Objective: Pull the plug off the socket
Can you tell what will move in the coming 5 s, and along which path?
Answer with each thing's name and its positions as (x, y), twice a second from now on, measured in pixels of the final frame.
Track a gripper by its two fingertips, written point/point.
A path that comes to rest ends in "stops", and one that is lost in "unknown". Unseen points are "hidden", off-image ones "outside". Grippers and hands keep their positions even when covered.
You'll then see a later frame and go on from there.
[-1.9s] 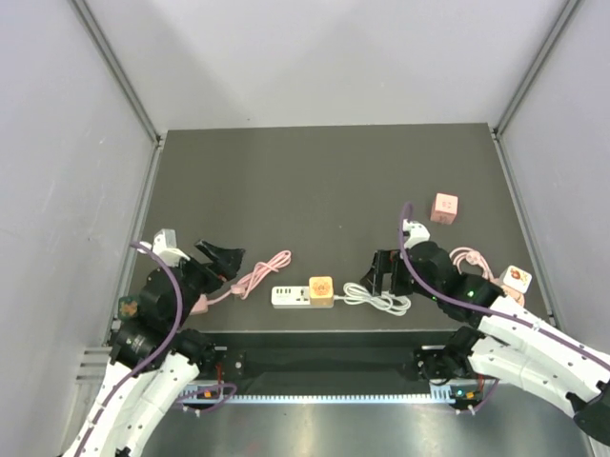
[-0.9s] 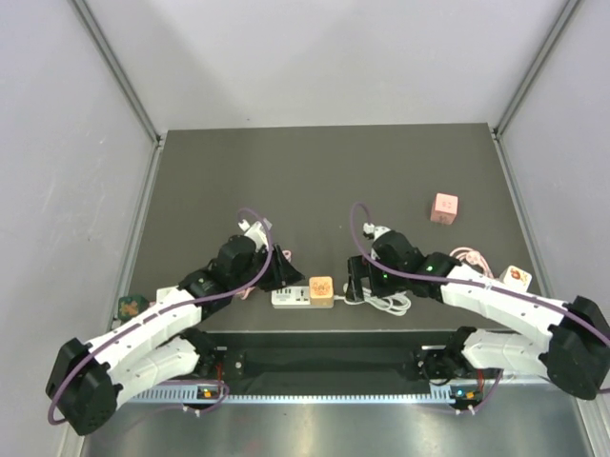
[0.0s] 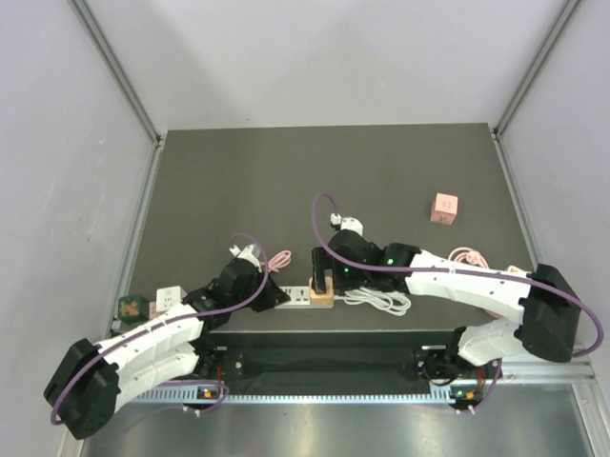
robot's right gripper: (313, 285)/(345, 279) (296, 283)/(331, 279) (304, 288)/(338, 286) (311, 291)/(334, 289) (312, 291)/(332, 290) (311, 288)/(331, 286) (312, 272)/(332, 271) (376, 234)/(396, 235) (400, 212)/(419, 216) (389, 193)/(406, 197) (383, 188)/(400, 192)

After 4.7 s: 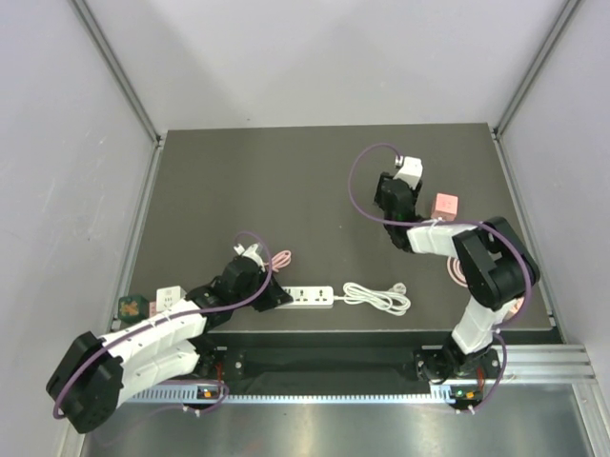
robot's left gripper: (291, 299)/(291, 299) (291, 299)/(291, 299) (289, 300)/(289, 300) (289, 300)/(289, 300) (294, 294)/(296, 294) (322, 286)/(335, 286) (381, 282)/(395, 284) (426, 258)/(444, 263) (441, 256)/(455, 260) (449, 255)/(460, 258) (452, 255)/(456, 256)
robot's right gripper: (386, 188)/(403, 191) (382, 194)/(399, 197) (375, 200)/(404, 204) (375, 191)/(407, 192) (385, 212)/(419, 214) (401, 234)/(436, 240) (418, 229)/(455, 239) (462, 224)/(500, 241) (476, 222)/(513, 241) (471, 225)/(508, 244) (466, 225)/(502, 244)

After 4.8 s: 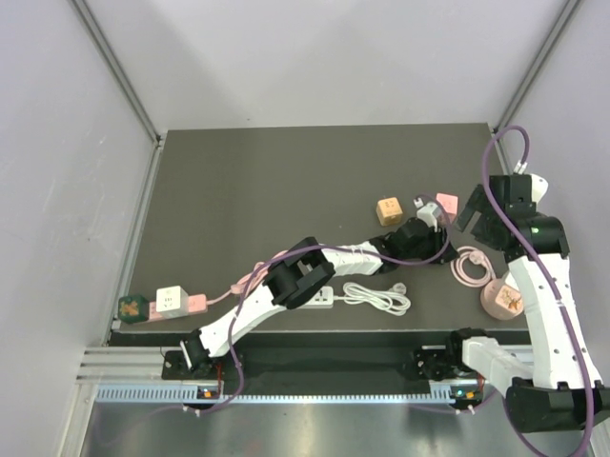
peach patterned cube plug: (509, 300) (509, 300) hidden hidden hidden hidden (483, 278) (483, 278) (479, 279) (459, 281) (457, 281)
white cube plug with picture: (515, 280) hidden hidden hidden hidden hidden (475, 256) (475, 256) (472, 257) (463, 258) hidden
round pink socket: (498, 299) (498, 299) (498, 299) (498, 299) (498, 298) (493, 292) (474, 279) (472, 277) (469, 276) (454, 280) (452, 281)
robot's left gripper: (452, 254)/(459, 255) (443, 258)/(446, 259) (423, 245)/(426, 247) (408, 238)/(410, 240) (405, 234)/(407, 236) (404, 234)/(405, 235) (399, 233)/(400, 234) (418, 235)/(419, 235) (444, 268)/(444, 269) (437, 263)/(437, 264) (428, 261)/(429, 262)
robot's right gripper: (467, 225)/(505, 243) (457, 239)/(490, 258) (457, 248)/(471, 257) (453, 249)/(467, 257) (452, 253)/(462, 258) (433, 246)/(442, 251) (401, 251)/(419, 258) (465, 228)/(491, 245) (480, 248)/(502, 273) (449, 258)/(470, 281) (443, 267)/(468, 285)

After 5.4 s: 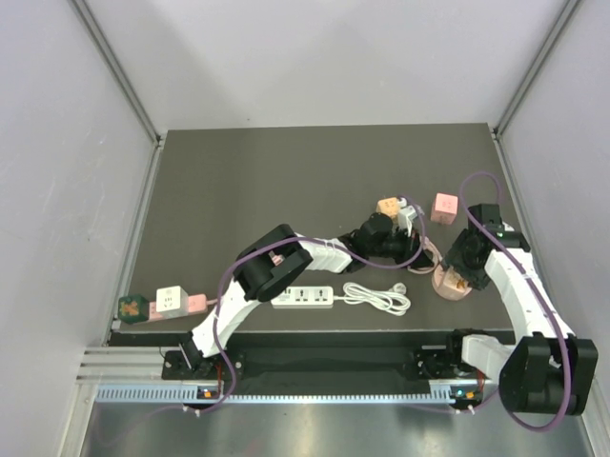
peach patterned cube plug: (457, 282) (454, 281) (453, 281) (453, 280) (454, 279) (454, 280) (455, 280) (456, 268) (458, 249) (422, 229) (374, 216)
robot's left gripper: (434, 263)/(434, 264) (439, 269)/(439, 269) (440, 269)/(440, 269) (441, 270)/(441, 270) (444, 267)/(444, 267) (442, 271)/(442, 271) (441, 274)/(441, 274) (447, 281)/(447, 281) (434, 295)/(434, 295) (394, 245)/(394, 245) (325, 223)/(325, 223)
robot's right gripper: (449, 271)/(468, 283) (443, 271)/(465, 283) (443, 275)/(462, 285) (443, 274)/(462, 284) (447, 267)/(466, 276) (446, 272)/(465, 280) (446, 272)/(465, 281) (446, 245)/(465, 256) (458, 239)/(478, 249) (427, 216)/(446, 223) (363, 208)/(381, 210)

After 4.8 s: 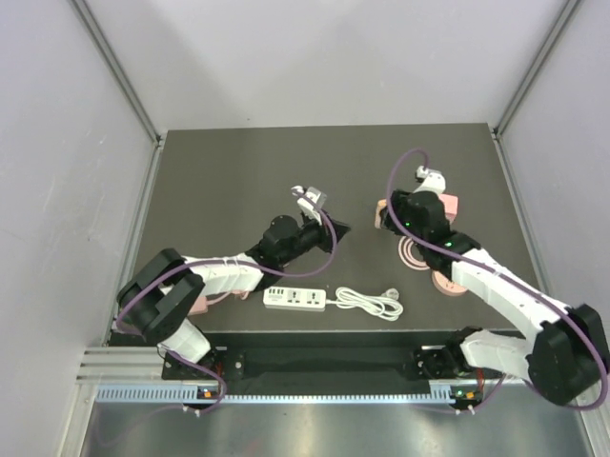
peach patterned cube plug: (385, 218) (363, 213) hidden (362, 223) stops
robot's left gripper: (351, 227)/(351, 227) (319, 219)/(319, 219) (316, 218)/(316, 218) (315, 218)/(315, 218) (323, 220)/(323, 220) (390, 245)/(390, 245) (428, 268)/(428, 268) (450, 273)/(450, 273) stops
robot's right gripper: (385, 211)/(403, 214) (358, 206)/(376, 207) (352, 201)/(369, 201) (349, 208)/(375, 208) (352, 193)/(382, 194) (427, 206)/(458, 218) (461, 239)/(493, 256) (454, 250)/(484, 266) (452, 247)/(480, 261) (453, 249)/(476, 261) (455, 252)/(474, 262)

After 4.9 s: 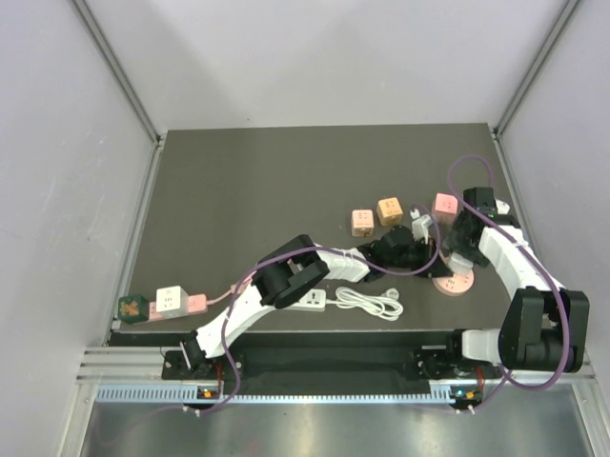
round pink socket: (453, 277) (458, 274) (464, 267) (464, 263) (456, 268) (449, 277) (447, 277) (447, 277) (447, 277) (449, 274) (449, 268)
robot's left gripper: (452, 274)/(452, 274) (459, 273)/(459, 273) (461, 269)/(461, 269) (447, 278)/(447, 278) (431, 288)/(432, 289) (440, 281)/(441, 283) (445, 285)/(446, 286) (448, 282)/(449, 283) (452, 277)/(452, 277) (454, 276)/(454, 276) (457, 276)/(457, 276)
robot's right gripper: (454, 252)/(474, 262) (459, 250)/(478, 260) (465, 247)/(483, 258) (465, 245)/(484, 256) (461, 249)/(479, 259) (452, 256)/(469, 265) (443, 253)/(469, 267) (444, 253)/(467, 265) (447, 256)/(465, 266) (449, 254)/(467, 264) (451, 250)/(469, 260)

